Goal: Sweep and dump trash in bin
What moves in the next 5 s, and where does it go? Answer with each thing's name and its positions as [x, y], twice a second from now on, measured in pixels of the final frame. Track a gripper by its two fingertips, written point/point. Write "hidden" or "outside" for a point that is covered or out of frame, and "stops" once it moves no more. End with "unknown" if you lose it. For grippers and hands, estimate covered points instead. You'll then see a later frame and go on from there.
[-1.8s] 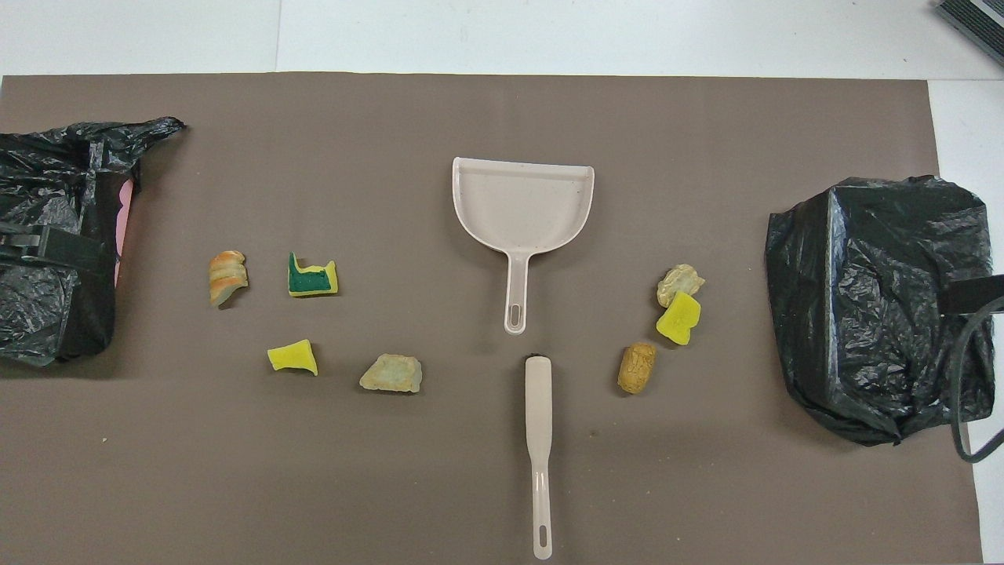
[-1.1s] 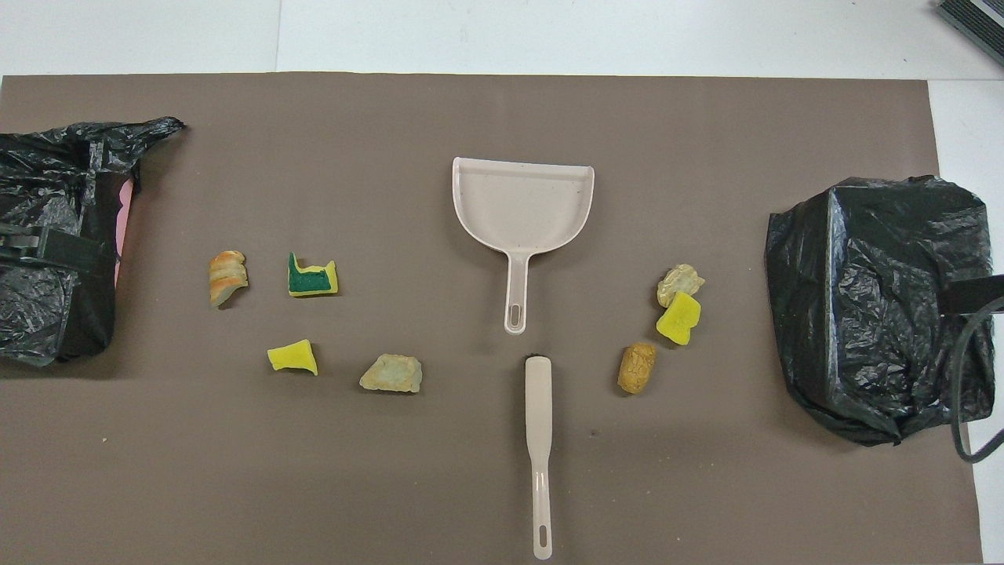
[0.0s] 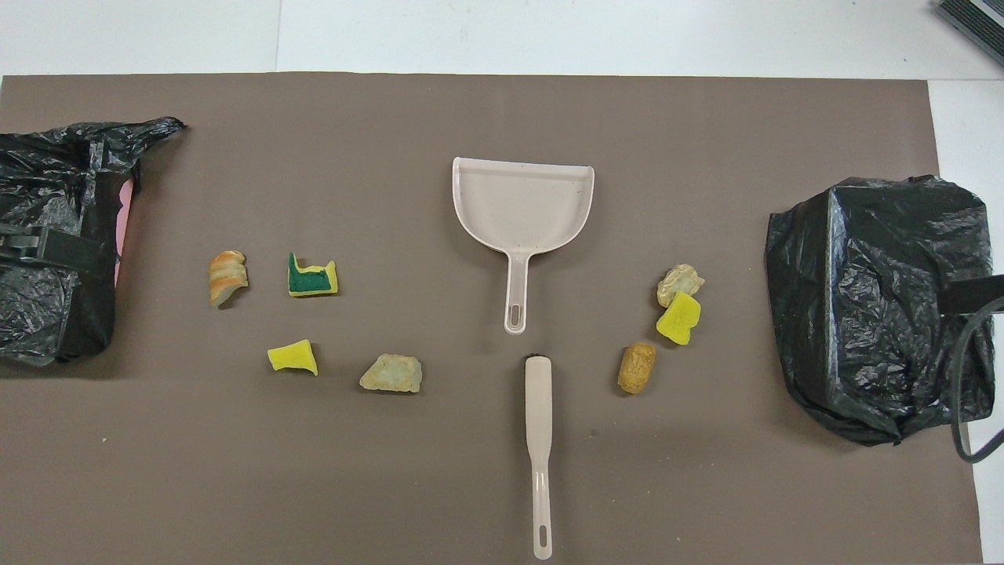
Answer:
robot's left gripper: [94, 263]/[7, 259] [99, 264]/[12, 259] [136, 266]/[50, 262] [166, 287]/[84, 281] [271, 300]/[195, 294] [360, 335]/[289, 327] [446, 405]/[377, 395] [545, 452]/[482, 446] [572, 488]/[512, 482] [563, 479]/[523, 477] [542, 474]/[526, 474]
robot's right gripper: outside/[949, 299] outside/[949, 299] outside/[949, 299] outside/[949, 299] outside/[949, 299] outside/[949, 299] outside/[931, 313] [854, 280]/[774, 292] [748, 260]/[680, 265] [729, 261]/[664, 264] [730, 261]/[665, 262]

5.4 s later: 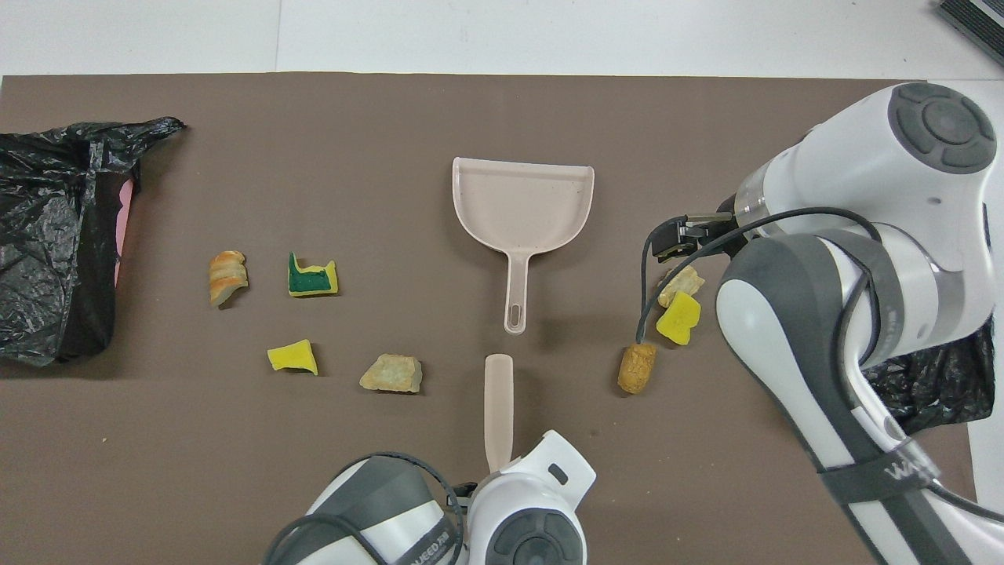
beige dustpan: [522, 213] [522, 213] [522, 213] [522, 213] [520, 214] [511, 211] [512, 218] [531, 272] [525, 318] [516, 323] [508, 319]
beige hand brush: [499, 449] [413, 377] [331, 314] [221, 277] [173, 285] [218, 297] [306, 310] [349, 325] [363, 330] [425, 357] [427, 364]
striped croissant piece: [228, 278] [228, 278] hidden [228, 278] [228, 278] [257, 280] [335, 289] [378, 301] [392, 305] [446, 321] [477, 332]
green and yellow sponge piece: [312, 278] [312, 278] hidden [312, 278] [312, 278] [327, 280] [376, 288] [417, 299] [431, 303] [496, 312] [514, 305]
robot's left gripper: [511, 486]/[493, 486] [427, 409]/[409, 410] [347, 342]/[329, 345] [231, 305]/[214, 308] [165, 318]/[149, 322] [228, 322]/[212, 324] [321, 338]/[306, 339] [358, 351]/[342, 352] [371, 357]/[356, 358] [433, 385]/[417, 385] [473, 389]/[457, 391]
robot's right gripper: [730, 254]/[663, 254] [669, 266]/[603, 264] [598, 279]/[537, 274] [553, 292]/[495, 292] [545, 293]/[505, 294] [527, 293]/[508, 296] [580, 276]/[564, 289] [630, 294]/[624, 314] [628, 325]/[625, 344] [606, 332]/[603, 351] [605, 330]/[602, 350]

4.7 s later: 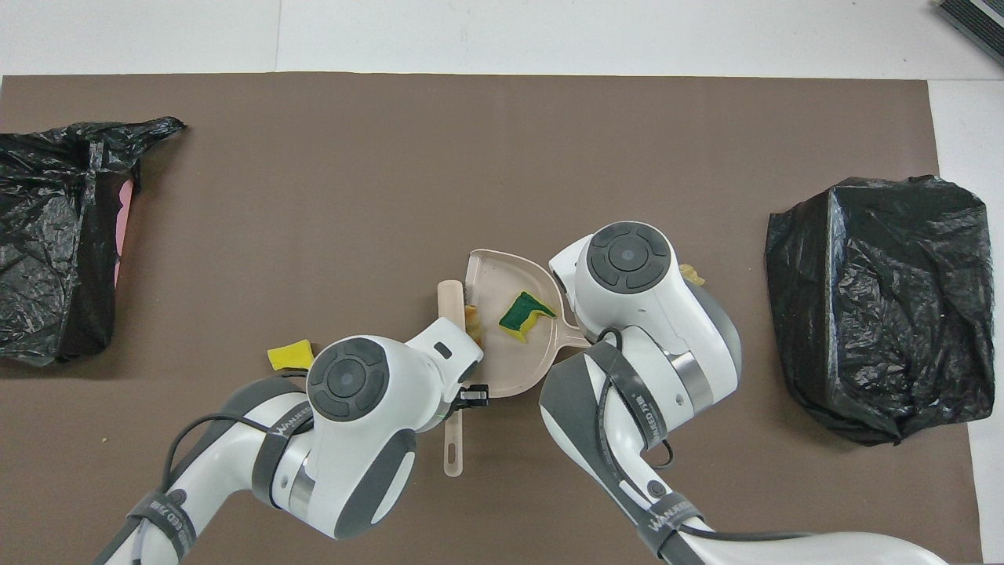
beige dustpan: [515, 323] [504, 316] [492, 316] [482, 334] [484, 337] [482, 337] [484, 337] [485, 337] [491, 330] [551, 270] [685, 210]
beige hand brush: [452, 369] [413, 361] [366, 364] [303, 401] [298, 421] [353, 406] [432, 395] [438, 382] [376, 361] [356, 346] [386, 363]
striped croissant piece: [469, 328] [482, 333] [488, 343] [481, 360] [484, 364] [483, 366] [497, 357] [509, 347] [512, 342] [568, 287] [692, 235]
green and yellow sponge piece: [525, 315] [508, 300] [491, 294] [481, 311] [484, 315] [484, 315] [488, 310] [483, 304] [478, 297] [537, 235] [667, 172]
yellow sponge wedge: [293, 356] [293, 356] [293, 356] hidden hidden [357, 348] [448, 334] [479, 335] [472, 333] [528, 272] [654, 212]
tan bread chunk: hidden hidden hidden [379, 390] [378, 389] [394, 385] [466, 375] [499, 368] [503, 358] [557, 303] [679, 251]
robot's left gripper: [462, 396]/[447, 397] [455, 373]/[439, 377] [390, 387]/[375, 395] [323, 415]/[308, 425] [309, 442]/[293, 450] [374, 429]/[359, 435] [459, 417]/[444, 421] [462, 412]/[447, 416] [394, 386]/[378, 390] [366, 372]/[350, 375] [399, 386]/[383, 390]
robot's right gripper: [606, 331]/[603, 351] [604, 329]/[601, 349] [586, 313]/[584, 333] [580, 330]/[579, 349] [582, 337]/[580, 356] [581, 337]/[579, 357] [583, 338]/[581, 358] [584, 339]/[582, 358] [589, 335]/[586, 355] [655, 290]/[649, 310] [798, 245]/[788, 265]

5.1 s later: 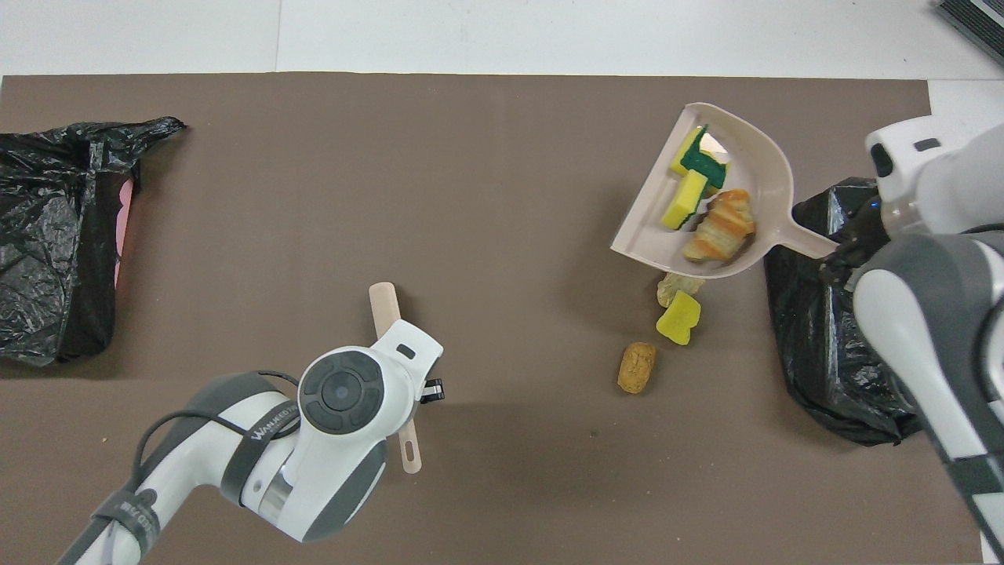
beige dustpan: [718, 198] [875, 257] [952, 296] [962, 314] [985, 345] [953, 373] [810, 336] [660, 240] [535, 186] [503, 176] [497, 186]
beige hand brush: [395, 369] [429, 416] [444, 437] stops
striped croissant piece: [723, 224] [892, 281] [955, 309] [922, 318] [906, 325] hidden hidden hidden [911, 325] stops
green and yellow sponge piece: [700, 159] [855, 221] [908, 260] [882, 273] [873, 279] [865, 286] [861, 289] hidden [861, 289] stops
yellow sponge wedge: [686, 199] [842, 265] [886, 305] [852, 328] [850, 339] [850, 339] [850, 339] hidden [850, 339] stops
tan bread chunk: [709, 240] [879, 298] [922, 326] [878, 332] [874, 337] hidden [874, 337] hidden [874, 337] stops
robot's left gripper: [413, 397]/[397, 400] [449, 448]/[433, 451] [461, 451]/[427, 458] [394, 359]/[333, 372] [273, 283]/[206, 294] [176, 274]/[102, 277] [128, 265]/[47, 264] [113, 271]/[30, 264] stops
robot's right gripper: [839, 242]/[829, 263] outside outside outside outside outside [964, 380]/[952, 407] [738, 337]/[713, 347] [539, 265]/[518, 265] [509, 259]/[489, 259] [513, 265]/[493, 267]

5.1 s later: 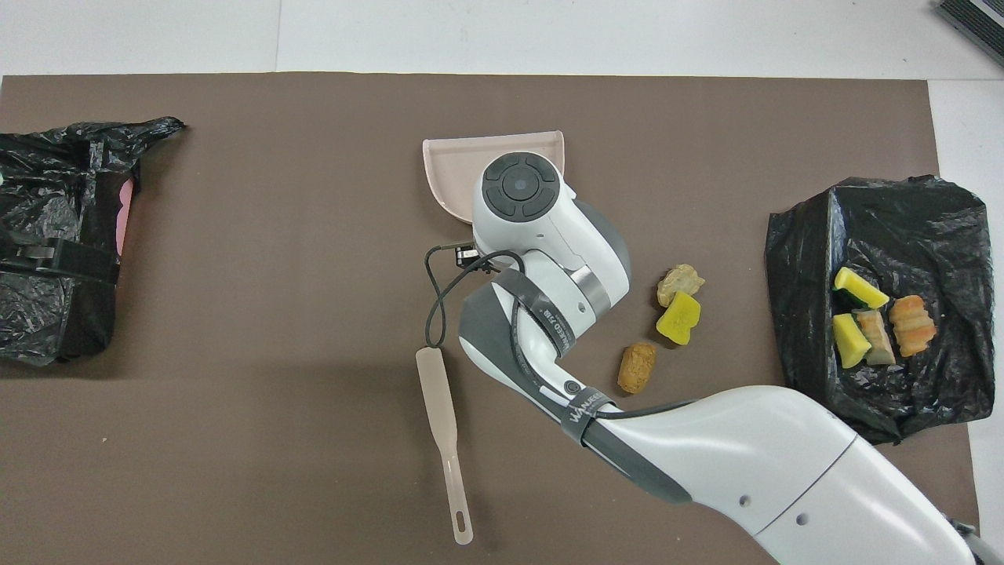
beige hand brush: [444, 436] [444, 436] [444, 436] [444, 436] [444, 436] [454, 430] [524, 392] [673, 338] [760, 326] [703, 333] [691, 333]
pale crinkled food scrap: [679, 284] [679, 284] [679, 284] [679, 284] [679, 284] [679, 284] [679, 284] [679, 284] [679, 284] [656, 289] [624, 298]
yellow sponge chunk: [678, 319] hidden [678, 319] [678, 319] [678, 319] [678, 319] [678, 319] [678, 319] [678, 319] [664, 322] [642, 328]
robot's left gripper: [107, 272]/[24, 266] [107, 272]/[24, 266] [107, 272]/[24, 266] [107, 272]/[24, 266] [107, 272]/[24, 266] [109, 273]/[25, 266] [241, 261]/[161, 248] [390, 265]/[319, 255] [485, 231]/[421, 233] [516, 247]/[456, 249] [524, 255]/[478, 256]
robot's right gripper: [518, 263]/[490, 266] [573, 253]/[510, 262] [518, 388]/[450, 404] [498, 474]/[438, 492] [487, 484]/[437, 501] [469, 489]/[453, 493] [531, 460]/[512, 460] [698, 392]/[678, 390] [784, 379]/[766, 381] [731, 384]/[714, 388] [715, 379]/[697, 381]

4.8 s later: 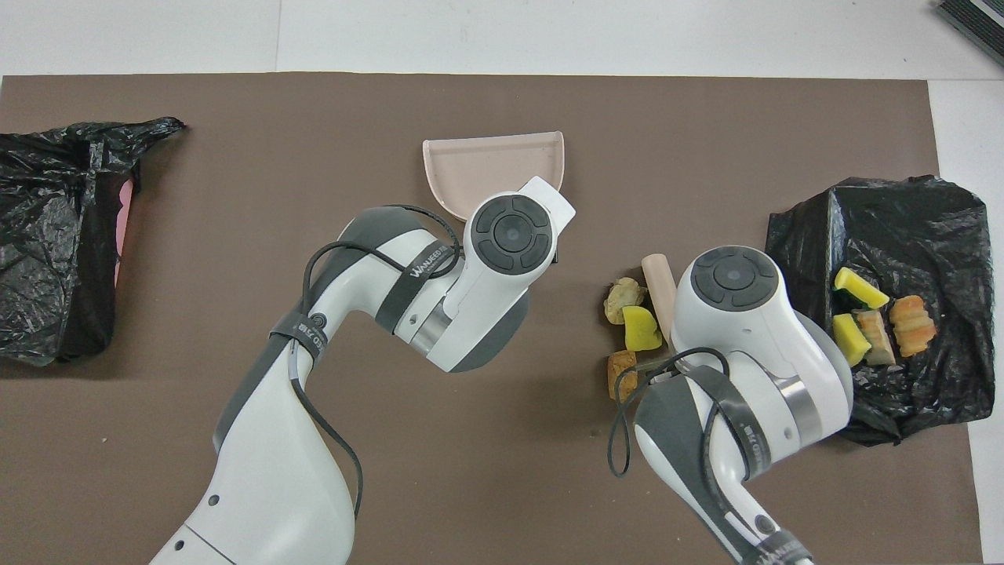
beige dustpan: [496, 188] [497, 187] [497, 185] [496, 181] [494, 176] [463, 198] [455, 275] [467, 322] [485, 334] [498, 334] [503, 332]
beige hand brush: [673, 336] [724, 328] [720, 355] [716, 358] [711, 359] [702, 367] [697, 374] [682, 375] [621, 380] [565, 386] [609, 347]
pale crinkled food scrap: [624, 298] [624, 298] [624, 298] [624, 298] [624, 298] [624, 298] [624, 298] [623, 296] [604, 295] [590, 298] [590, 300]
yellow sponge chunk: [642, 328] [642, 328] [642, 328] [642, 328] [642, 328] [642, 328] [642, 328] [635, 327] [579, 326] [524, 324] [514, 321]
brown nugget: [623, 375] [623, 375] [623, 375] [623, 375] [623, 375] [623, 375] [623, 375] [623, 375] [591, 384] hidden hidden
robot's left gripper: [528, 256]/[472, 258] [509, 256]/[490, 256] [508, 255]/[489, 255] [512, 260]/[480, 260] [498, 255]/[479, 254] [407, 262]/[391, 250] [366, 318]/[359, 299] [371, 355]/[368, 335] [394, 365]/[390, 346] [405, 361]/[402, 342] [410, 358]/[407, 339]
robot's right gripper: [703, 387]/[686, 390] [748, 385]/[729, 386] [753, 415]/[733, 416] [741, 416]/[721, 417] [740, 418]/[721, 419] [727, 425]/[709, 426] [722, 436]/[704, 437] [705, 437]/[687, 438] [649, 438]/[633, 440] [558, 448]/[541, 448] [622, 417]/[603, 418]

